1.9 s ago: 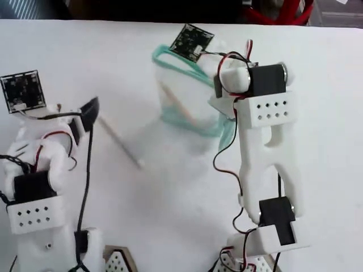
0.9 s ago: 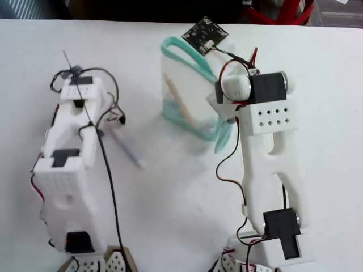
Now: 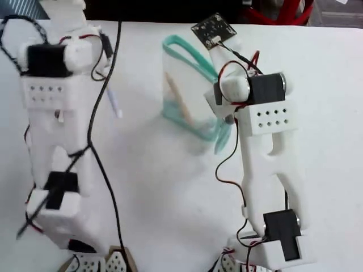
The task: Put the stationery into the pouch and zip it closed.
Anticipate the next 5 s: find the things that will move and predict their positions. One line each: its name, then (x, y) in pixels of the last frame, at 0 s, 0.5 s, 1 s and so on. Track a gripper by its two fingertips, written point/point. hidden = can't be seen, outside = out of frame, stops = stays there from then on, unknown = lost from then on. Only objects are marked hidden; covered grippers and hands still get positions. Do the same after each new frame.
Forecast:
pale lavender pen: (109, 89) (153, 18) (163, 17) (164, 33) (165, 28) (172, 36) (181, 66) (187, 95) stops
red and black marker: hidden (49, 137) (49, 137) (49, 137) (49, 137) (49, 137) (49, 137) (50, 137) (50, 137) (51, 137) (57, 131)
left gripper: (100, 74)/(106, 71) outside outside (159, 22)/(164, 20) (160, 12)/(166, 11) (167, 19)/(173, 17) (171, 32)/(186, 30) (162, 46)/(188, 42) (121, 76)/(142, 74) (79, 106)/(97, 106) (52, 125)/(66, 127)

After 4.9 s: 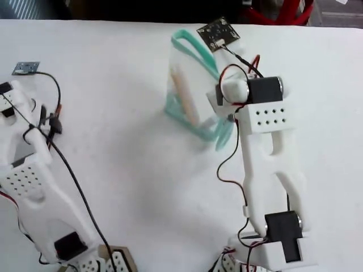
red and black marker: (52, 137) (79, 110) (105, 83) (130, 60) (150, 52) (170, 45) (183, 48) (185, 66) (187, 84) (188, 95) (188, 95)
left gripper: (47, 130)/(61, 132) (74, 103)/(85, 105) (101, 77)/(110, 78) (127, 53)/(133, 55) (147, 43)/(154, 44) (167, 33)/(174, 34) (167, 39)/(175, 39) (138, 69)/(149, 69) (108, 99)/(123, 99) (89, 122)/(106, 122) (84, 134)/(104, 133)

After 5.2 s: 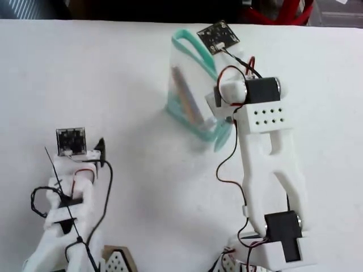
clear pouch with teal trim: (196, 88) (199, 88) (199, 88) (202, 87) (209, 86) (209, 86) (209, 87) (208, 87) (205, 87) stops
pale lavender pen: (190, 96) (192, 95) (193, 95) (196, 94) (202, 91) (202, 91) (202, 92) (202, 92) stops
red and black marker: (188, 95) (190, 94) (190, 94) (194, 92) (201, 90) (201, 90) (201, 91) (200, 91) stops
light orange pencil: (184, 96) (186, 95) (187, 95) (190, 93) (197, 91) stops
left gripper: (82, 139)/(103, 137) (82, 139)/(102, 137) (82, 139)/(102, 137) (82, 139)/(102, 137) (83, 139)/(103, 137) (86, 138)/(106, 137) (89, 138)/(110, 137) (101, 138)/(122, 140) (147, 143)/(167, 152) (142, 133)/(165, 142) (120, 113)/(150, 124)
right gripper: (219, 89)/(223, 86) (221, 88)/(226, 85) (222, 88)/(226, 85) (225, 87)/(229, 84) (230, 86)/(235, 83) (230, 86)/(234, 84) (229, 86)/(234, 84) (228, 87)/(233, 85) (222, 88)/(227, 86) stops

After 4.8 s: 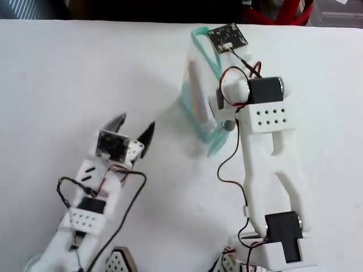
clear pouch with teal trim: (204, 87) (204, 87) (204, 87) (200, 88) (197, 88) (219, 87) (225, 87) (224, 88) (222, 87) (221, 86) (220, 84)
left gripper: (126, 113)/(155, 121) (112, 114)/(143, 130) (93, 134)/(128, 150) (111, 120)/(145, 133) (129, 106)/(163, 116) (150, 95)/(182, 105) (163, 104)/(192, 121) (177, 111)/(202, 131) (187, 110)/(209, 130) (194, 105)/(213, 125) (200, 101)/(215, 119)
right gripper: (221, 88)/(225, 86) (220, 89)/(225, 87) (220, 90)/(225, 87) (210, 94)/(216, 92) (201, 98)/(206, 97) (218, 94)/(224, 96) (224, 94)/(229, 96) (224, 94)/(229, 96) (223, 93)/(228, 95) stops

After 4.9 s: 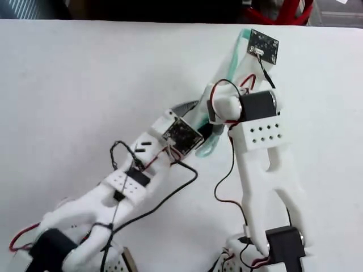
clear pouch with teal trim: (220, 84) (219, 84) (218, 84) (216, 83) (216, 82) (213, 81) (211, 80) (212, 81) stops
left gripper: (200, 101)/(216, 120) (201, 101)/(213, 117) (202, 100)/(210, 114) (203, 100)/(207, 111) (202, 99)/(206, 111) (198, 98)/(202, 110) (196, 97)/(198, 110) (198, 98)/(200, 112) stops
right gripper: (221, 93)/(226, 95) (220, 94)/(232, 96) (219, 94)/(237, 97) (221, 99)/(244, 101) (220, 120)/(244, 114) (204, 128)/(224, 116) (199, 128)/(211, 120) (199, 139)/(213, 127) (198, 134)/(212, 121) (198, 128)/(211, 118) (200, 124)/(209, 116)

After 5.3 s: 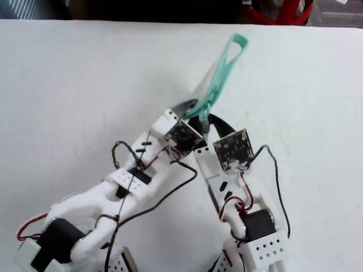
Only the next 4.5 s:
clear pouch with teal trim: (213, 82) (226, 101) (231, 92) (220, 99) (211, 104) stops
left gripper: (199, 99)/(201, 112) (208, 111)/(217, 128) (222, 100)/(226, 116) (209, 106)/(214, 121) (198, 111)/(203, 126) (197, 113)/(202, 128) stops
right gripper: (200, 121)/(208, 114) (221, 109)/(234, 104) (226, 109)/(240, 106) (241, 116)/(250, 114) (244, 128)/(253, 125) (210, 153)/(231, 139) (206, 132)/(226, 121) (207, 122)/(214, 120) (230, 99)/(236, 98) (241, 93)/(246, 92)

